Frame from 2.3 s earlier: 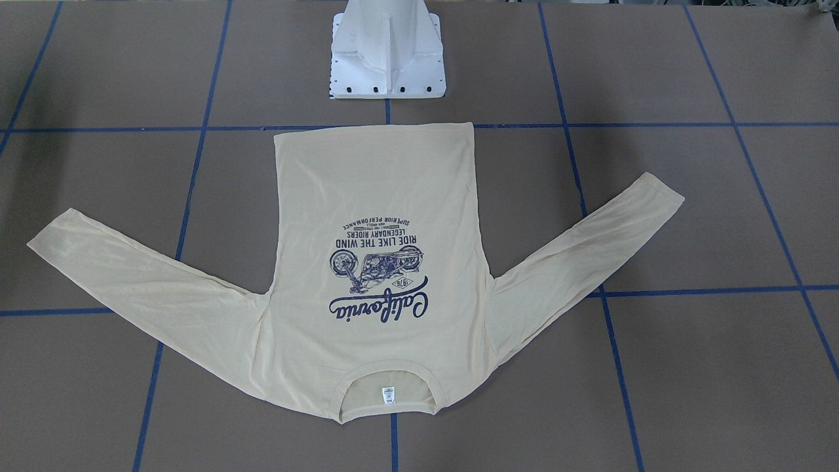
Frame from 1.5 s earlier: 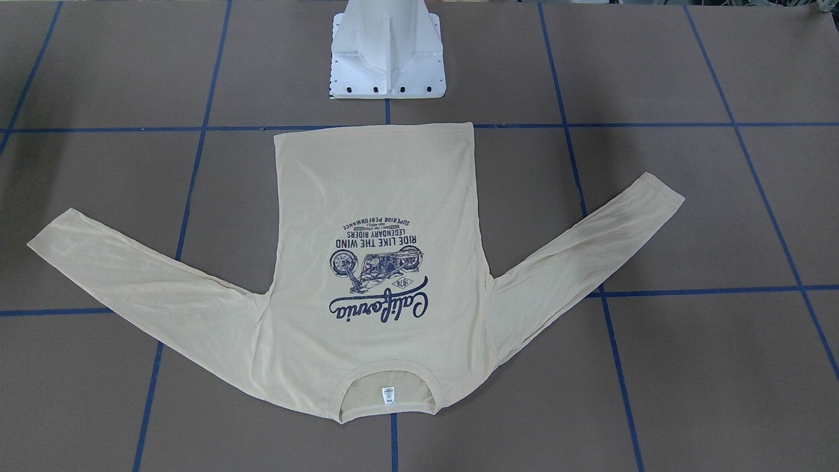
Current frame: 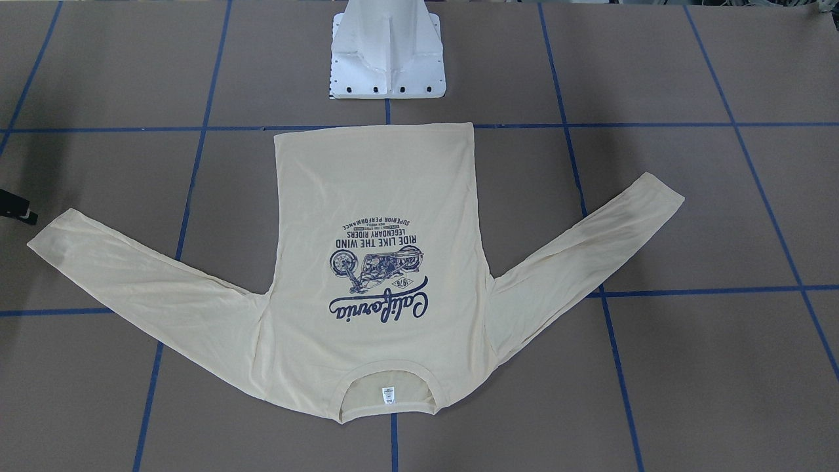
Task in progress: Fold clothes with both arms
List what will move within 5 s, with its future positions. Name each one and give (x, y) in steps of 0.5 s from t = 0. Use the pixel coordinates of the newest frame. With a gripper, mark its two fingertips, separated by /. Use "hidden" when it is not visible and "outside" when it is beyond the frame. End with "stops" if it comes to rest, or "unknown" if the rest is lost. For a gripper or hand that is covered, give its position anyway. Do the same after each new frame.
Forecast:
cream long-sleeve printed shirt: (368, 277) (368, 277) (368, 277) (368, 277) (368, 277) (369, 277) (370, 277) (379, 277) (389, 278) (398, 278) (402, 276)
robot's right gripper: (37, 221)/outside (59, 231)/(20, 232) (59, 236)/(23, 236) (54, 241)/(23, 241) (41, 243)/(38, 243) (43, 241)/(43, 241) (67, 239)/(67, 239) (205, 249)/(204, 249) (331, 249)/(331, 249) (414, 235)/(413, 235) (466, 222)/(465, 222)

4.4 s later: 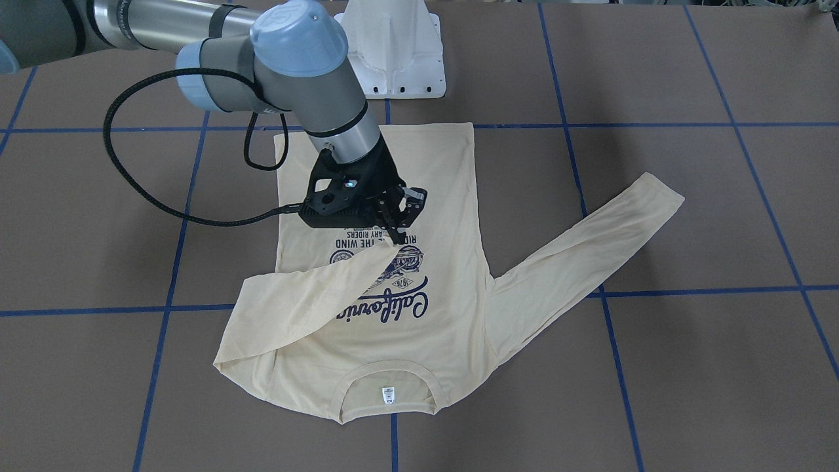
robot's left gripper: outside outside outside outside outside/(823, 184) (776, 209)/(735, 193) (716, 207)/(678, 195) (704, 207)/(675, 200) (698, 206)/(676, 201) (691, 205)/(670, 199) (687, 204)/(670, 199)
robot's right gripper: (399, 240)/(399, 240) (460, 224)/(459, 224) (475, 220)/(474, 220) (494, 227)/(479, 227) (507, 232)/(455, 226) (384, 236)/(337, 227) (298, 235)/(255, 222) (284, 235)/(242, 223) stops

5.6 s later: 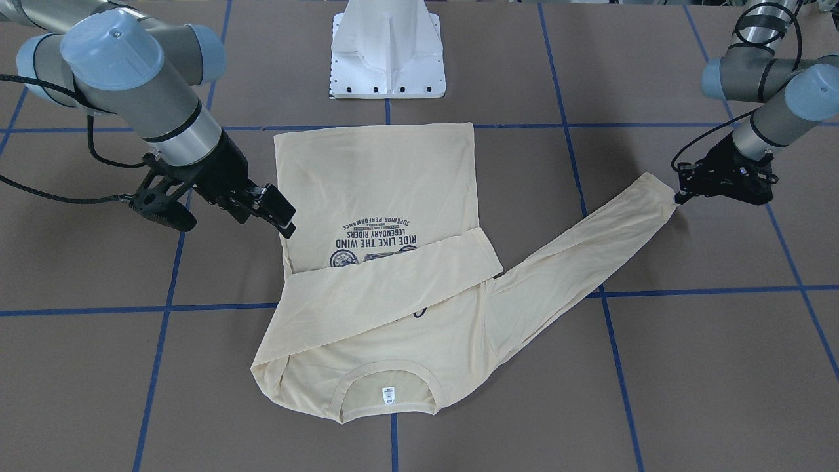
cream long-sleeve printed shirt: (405, 275) (402, 277) (398, 278) (393, 278) (388, 278) stops
robot's left gripper: (677, 201)/(677, 201) (651, 198)/(651, 198) (520, 234)/(520, 234) (400, 216)/(400, 216) (314, 218)/(314, 218) (293, 210)/(292, 210) (288, 219)/(276, 217) (348, 217)/(301, 211) (440, 207)/(399, 197) (473, 210)/(432, 198) (474, 210)/(433, 199)
robot's right gripper: (290, 234)/(248, 221) (253, 235)/(213, 220) (183, 241)/(143, 226) (150, 246)/(109, 230) (138, 246)/(97, 230) (135, 246)/(94, 230) (137, 246)/(96, 230) (164, 236)/(126, 218) (256, 184)/(221, 168) (300, 149)/(272, 136) (303, 150)/(279, 136)

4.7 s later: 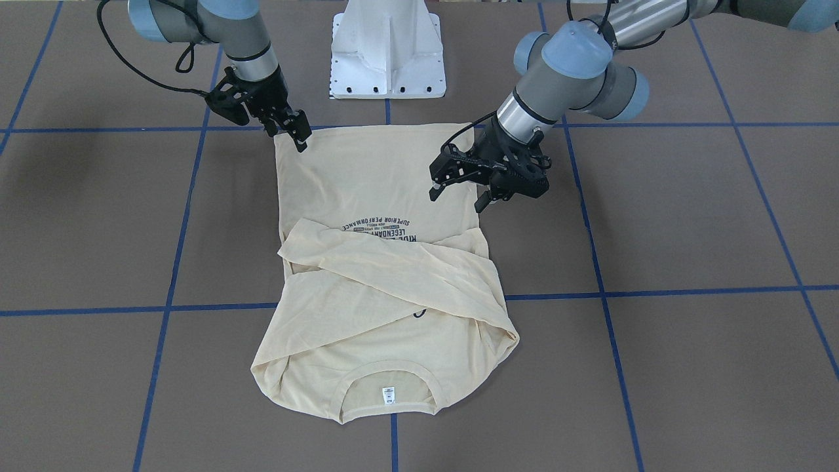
robot's left gripper: (474, 210)/(433, 198) (474, 210)/(433, 199) (474, 211)/(433, 200) (474, 211)/(433, 200) (475, 212)/(434, 201) (476, 212)/(434, 201) (476, 212)/(434, 201) (474, 210)/(434, 203) (460, 175)/(425, 178) (480, 144)/(447, 148) (473, 131)/(444, 135)
robot's right gripper: (302, 150)/(276, 136) (301, 148)/(277, 135) (291, 151)/(267, 136) (289, 151)/(267, 137) (289, 149)/(269, 136) (290, 147)/(272, 136) (283, 140)/(283, 140) (285, 133)/(285, 132) (283, 128)/(283, 128) stops

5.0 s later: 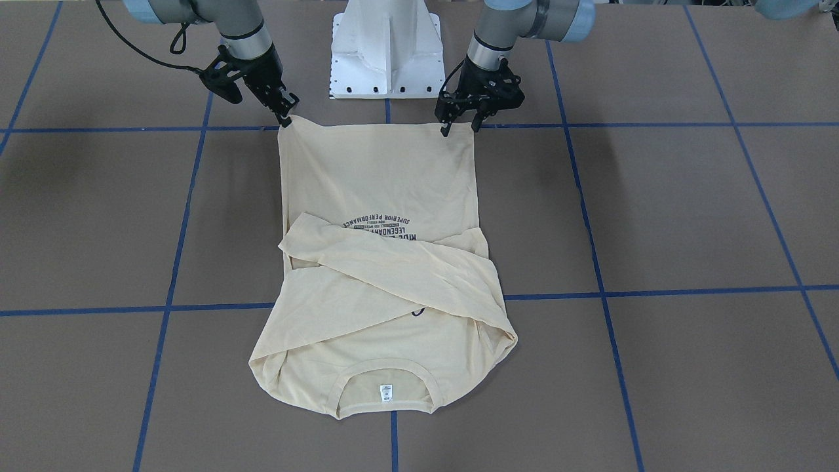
cream long-sleeve printed shirt: (383, 275) (383, 275) (383, 275) (383, 275) (383, 275) (383, 275) (383, 275) (383, 272) (383, 261) (386, 240) (387, 262)
robot's left gripper: (473, 132)/(444, 135) (475, 130)/(448, 134) (478, 130)/(451, 135) (473, 130)/(453, 133) (470, 128)/(454, 131) (473, 123)/(457, 126) (474, 122)/(457, 125) (466, 124)/(465, 124) (471, 99)/(471, 99) (476, 81)/(476, 81) (494, 141)/(494, 141)
robot's right gripper: (287, 125)/(286, 124) (286, 125)/(286, 124) (287, 124)/(286, 124) (287, 124)/(287, 124) (288, 124)/(287, 124) (288, 124)/(287, 124) (287, 125)/(287, 124) (286, 125)/(286, 125) (289, 116)/(288, 116) (283, 91)/(282, 91) (269, 129)/(269, 129)

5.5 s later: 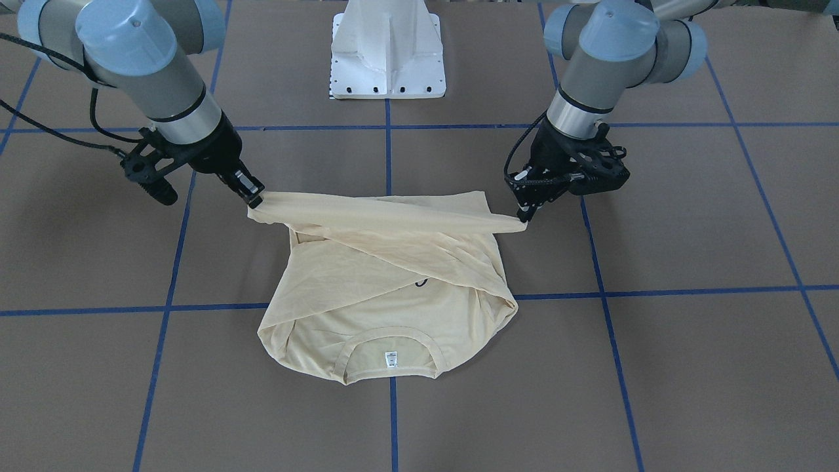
robot's left gripper: (523, 220)/(523, 220) (525, 249)/(525, 249) (533, 306)/(533, 306) (533, 327)/(533, 327) (532, 334)/(532, 334) (536, 332)/(524, 335) (538, 324)/(523, 328) (557, 321)/(541, 324) (576, 331)/(559, 333) stops
robot's right gripper: (256, 204)/(256, 204) (250, 263)/(250, 263) (251, 318)/(250, 317) (262, 334)/(261, 334) (268, 337)/(267, 336) (286, 340)/(262, 326) (292, 303)/(254, 280) (285, 252)/(254, 229) (297, 240)/(273, 220) (300, 243)/(282, 225) (300, 239)/(291, 229)

